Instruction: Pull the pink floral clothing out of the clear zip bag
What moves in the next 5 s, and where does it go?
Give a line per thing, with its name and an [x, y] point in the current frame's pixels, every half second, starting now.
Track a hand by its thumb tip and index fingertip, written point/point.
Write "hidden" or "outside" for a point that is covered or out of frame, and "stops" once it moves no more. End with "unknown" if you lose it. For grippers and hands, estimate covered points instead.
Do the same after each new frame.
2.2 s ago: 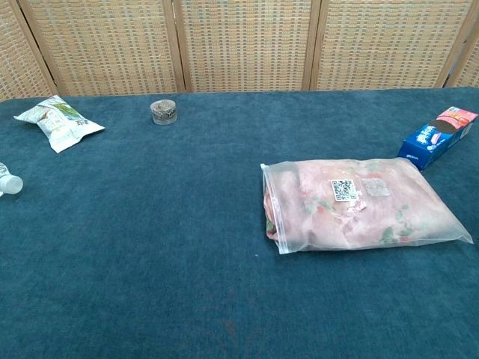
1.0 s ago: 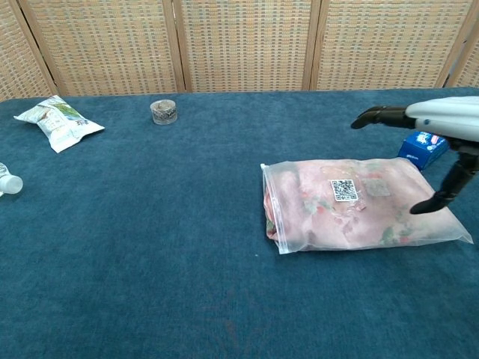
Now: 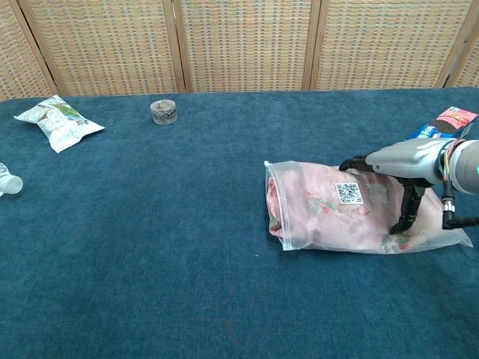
clear zip bag: [361, 208] [355, 204] [308, 176] [224, 141] [184, 142] [191, 138] [190, 137] [188, 138] [197, 139] [214, 149] [224, 156]
pink floral clothing: [356, 207] [351, 205] [307, 177] [226, 142] [189, 143] [195, 138] [195, 137] [195, 138] [203, 140] [219, 149] [228, 156]
left robot hand: outside outside outside [41, 124]/[75, 50] [107, 130]/[143, 63] [110, 134]/[143, 76] [110, 139]/[149, 83] [117, 137]/[163, 88] [132, 134]/[175, 94] [153, 134]/[190, 100] [169, 133]/[202, 95]
right robot hand: [390, 232]/[339, 169] [368, 214]/[340, 170] [317, 180]/[303, 140] [238, 145]/[231, 101] [200, 146]/[198, 103] [205, 142]/[203, 100] [205, 140]/[203, 98] [203, 141]/[202, 98] [212, 142]/[210, 99] [232, 146]/[224, 107] [299, 161]/[268, 110]

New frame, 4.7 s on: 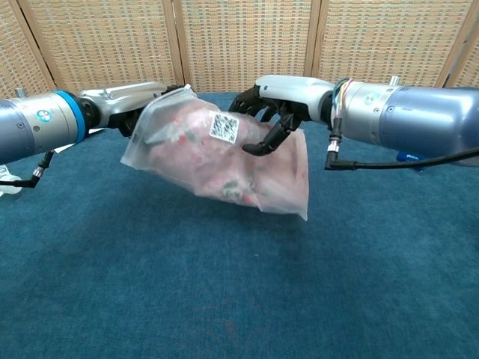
clear zip bag: [219, 156] [226, 156] [232, 155] [235, 155] [240, 157] [245, 159] [246, 158] [245, 157] [245, 158] [246, 158] [246, 152]
pink floral clothing: [225, 156] [230, 156] [234, 155] [237, 154] [242, 156] [247, 157] [245, 155] [243, 154] [243, 155] [244, 155] [237, 147]
left robot hand: [161, 135]/[196, 103] [173, 132]/[205, 91] [182, 128]/[213, 84] [185, 127]/[217, 83] [190, 130]/[222, 87] [196, 131]/[226, 89] [196, 131]/[225, 84] [194, 132]/[223, 82] [192, 134]/[222, 84] [192, 133]/[222, 83] [182, 120]/[209, 70]
right robot hand: [242, 147]/[229, 112] [327, 168]/[288, 109] [370, 198]/[323, 150] [342, 222]/[302, 203] [303, 225]/[271, 217] [289, 224]/[261, 222] [287, 228]/[263, 229] [287, 229]/[266, 229] [286, 226]/[266, 226] [288, 224]/[268, 224] [298, 217]/[277, 217]

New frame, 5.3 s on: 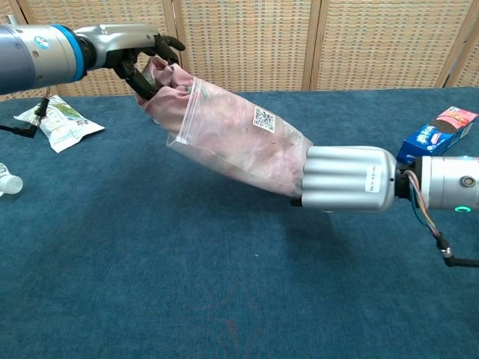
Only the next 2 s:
clear zip bag: [247, 144] [292, 140] [308, 162] stops
pink floral clothing: [226, 133] [121, 102] [84, 135] [106, 149] [106, 149]
left robot hand: [160, 97]/[185, 49] [39, 31]/[49, 11] [9, 54]/[28, 39] outside outside
right robot hand: [317, 203]/[296, 203] [370, 179]/[350, 178] [389, 182]/[364, 174] [443, 178]/[360, 128] outside

